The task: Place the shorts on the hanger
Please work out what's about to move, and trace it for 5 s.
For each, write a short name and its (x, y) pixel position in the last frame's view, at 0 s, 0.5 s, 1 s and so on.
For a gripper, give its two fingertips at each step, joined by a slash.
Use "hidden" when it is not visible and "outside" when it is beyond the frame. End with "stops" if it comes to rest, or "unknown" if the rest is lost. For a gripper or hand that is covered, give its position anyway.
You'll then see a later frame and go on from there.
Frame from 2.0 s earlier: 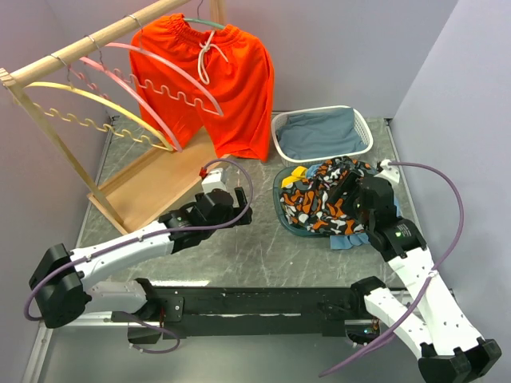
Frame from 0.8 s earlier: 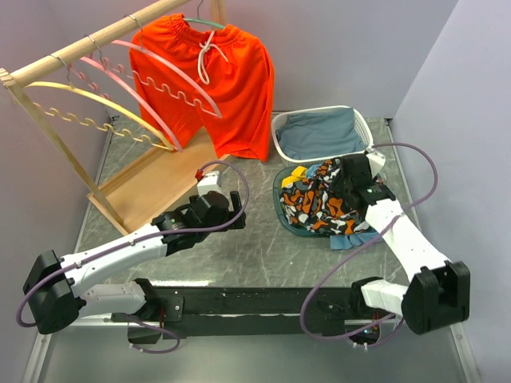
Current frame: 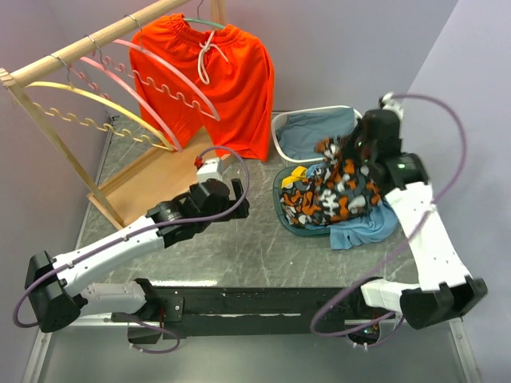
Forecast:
orange and black camouflage shorts: (335, 185) (304, 172) (300, 206) (300, 206) (301, 206) (280, 192) (242, 167) (242, 198) (248, 225) stops
robot's left gripper: (219, 207)/(246, 205) (209, 197)/(237, 190) (204, 229)/(226, 227) (233, 240)/(254, 238) (244, 235)/(264, 230) (242, 207)/(242, 207) (172, 120)/(172, 120) (210, 135)/(210, 135) (229, 192)/(230, 192) (225, 190)/(244, 189) (174, 98)/(195, 87)
robot's right gripper: (342, 143)/(342, 143) (306, 135)/(306, 135) (301, 197)/(301, 197) (302, 191)/(302, 191) (302, 189)/(302, 189) (307, 186)/(307, 186) (297, 139)/(297, 139) (311, 145)/(311, 145) (309, 196)/(325, 200) (303, 198)/(322, 204) (302, 196)/(320, 201)

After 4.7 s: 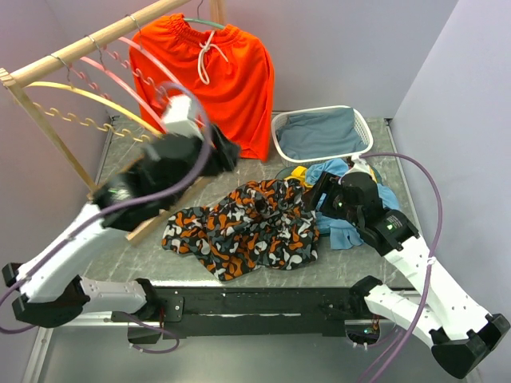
pink plastic hanger: (164, 81) (164, 81) (163, 81) (159, 77) (155, 70) (182, 99) (197, 135) (207, 173) (211, 212) (220, 236) (231, 243)
robot's left gripper: (215, 150)/(238, 147) (171, 88)/(191, 77) (167, 95)/(182, 86) (173, 83)/(175, 81) (176, 77)/(179, 76) (206, 103)/(209, 102) (222, 135)/(225, 134) (224, 178)/(227, 178) (206, 228)/(208, 229) (214, 255)/(215, 257) (226, 259)/(227, 260)
robot's right gripper: (303, 196)/(322, 202) (302, 197)/(320, 202) (301, 201)/(320, 206) (300, 202)/(318, 207) (298, 201)/(316, 207) (298, 201)/(316, 207) (298, 204)/(316, 209) (298, 209)/(316, 213) (294, 196)/(310, 200) (296, 198)/(305, 199) (304, 195)/(304, 195)

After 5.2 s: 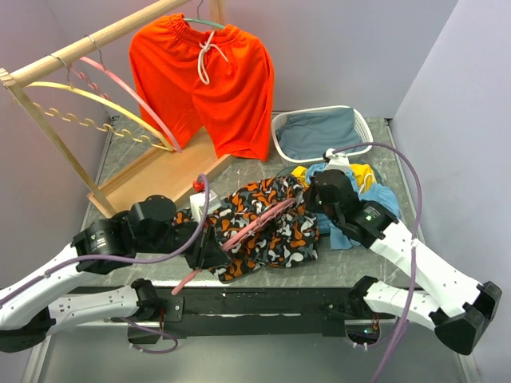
orange and black camouflage shorts: (251, 226) (259, 208) (244, 192) (247, 190) (251, 194) (255, 193) (259, 195) stops
pink plastic hanger: (235, 243) (234, 220) (226, 200) (232, 194) (248, 196) (261, 198) (276, 206) (284, 210) stops
robot's left gripper: (230, 259)/(231, 260) (231, 247)/(232, 249) (232, 219)/(233, 220) (239, 216)/(241, 218) (252, 219)/(254, 220) (265, 228)/(267, 230) (250, 213)/(264, 218) (243, 224)/(260, 225) (248, 221)/(265, 221) (251, 216)/(268, 213) (249, 216)/(256, 214)
robot's right gripper: (305, 194)/(305, 194) (272, 145)/(272, 145) (252, 147)/(266, 141) (291, 135)/(309, 141) (277, 148)/(291, 163) (285, 167)/(285, 167) (292, 177)/(294, 178) (295, 182)/(297, 183) stops

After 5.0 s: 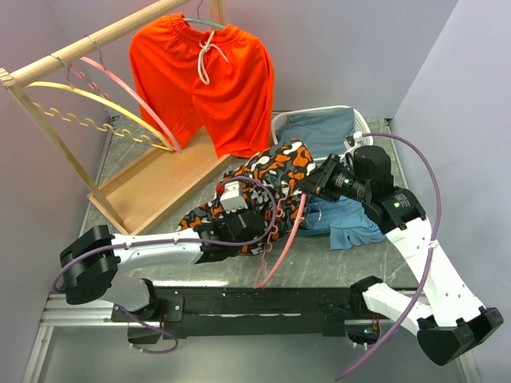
orange and black camouflage shorts: (258, 198) (265, 194) (268, 190) (268, 191) (269, 194) (270, 198) (270, 201) (272, 204) (275, 205) (279, 208) (278, 209)
pink plastic hanger: (285, 211) (289, 200) (287, 189) (290, 185) (293, 185) (294, 187) (296, 189) (299, 191) (302, 191) stops
robot's left gripper: (249, 216)/(258, 214) (233, 220)/(233, 220) (228, 226)/(228, 226) (226, 227)/(226, 227) (229, 232)/(229, 232) (234, 232)/(234, 232) (241, 241)/(242, 241) (240, 238)/(240, 238) (248, 242)/(248, 242) (256, 249)/(257, 249) (261, 247)/(261, 247)
robot's right gripper: (298, 183)/(300, 184) (311, 166)/(312, 167) (313, 146)/(314, 149) (321, 142)/(322, 144) (327, 142)/(327, 145) (335, 144)/(335, 147) stops

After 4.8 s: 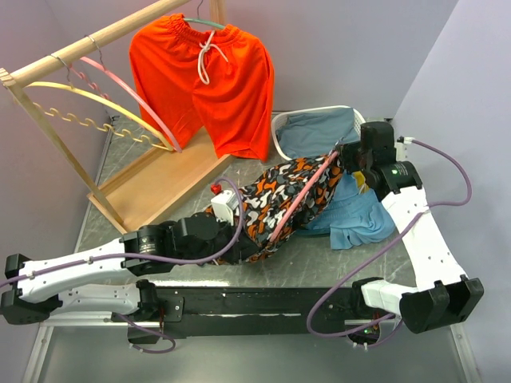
orange and black camouflage shorts: (279, 208) (276, 210) (273, 212) (270, 213) (267, 213) (268, 213) (269, 214) (270, 213) (271, 213) (262, 213) (253, 214)
pink plastic hanger: (304, 195) (302, 194) (299, 193) (297, 190) (294, 188) (292, 188) (291, 188) (291, 187) (290, 186) (282, 181) (275, 175)
robot's left gripper: (260, 249)/(260, 249) (260, 240)/(260, 240) (271, 211)/(272, 211) (264, 217)/(265, 217) (258, 201)/(278, 197) (227, 211)/(250, 217) (244, 215)/(260, 222) (254, 218)/(268, 227) (262, 222)/(271, 227) (261, 207)/(266, 209) (249, 195)/(253, 197)
robot's right gripper: (340, 147)/(340, 150) (334, 146)/(334, 149) (325, 157)/(326, 160) (327, 149)/(327, 151) (317, 155)/(317, 158) (311, 155)/(311, 157) (306, 153)/(307, 156) (306, 151)/(306, 153) (304, 151)/(305, 153) (302, 149)/(302, 151) (293, 136)/(300, 152)

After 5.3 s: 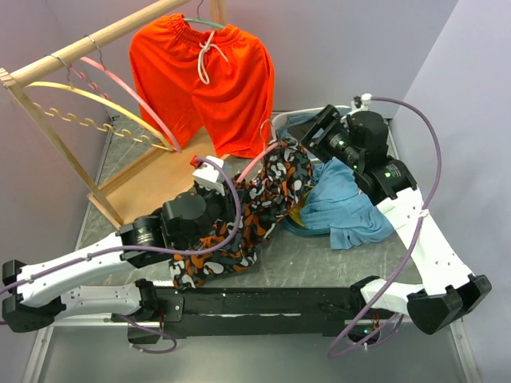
orange and black camouflage shorts: (244, 214) (238, 214) (237, 204) (237, 192) (237, 173) (236, 162) (228, 167) (224, 171) (226, 170) (236, 170) (236, 160)
pink plastic hanger: (267, 170) (258, 162) (253, 150) (246, 137) (235, 114) (223, 97) (210, 102) (198, 98) (203, 86) (221, 87) (215, 78)
robot's left gripper: (238, 188)/(242, 189) (229, 180)/(234, 182) (220, 178)/(225, 180) (210, 173)/(215, 175) (197, 152)/(201, 154) (197, 139)/(201, 139) (199, 144)/(203, 143) (202, 136)/(208, 134) (215, 117)/(221, 115) (239, 116)/(245, 114) (234, 104)/(240, 101)
robot's right gripper: (289, 130)/(301, 141) (267, 149)/(281, 150) (292, 135)/(292, 135) (300, 127)/(322, 136) (296, 125)/(310, 140) (245, 147)/(260, 157) (220, 145)/(236, 153) (199, 153)/(216, 159) (219, 174)/(238, 180) (233, 182)/(252, 186) (241, 191)/(261, 194)

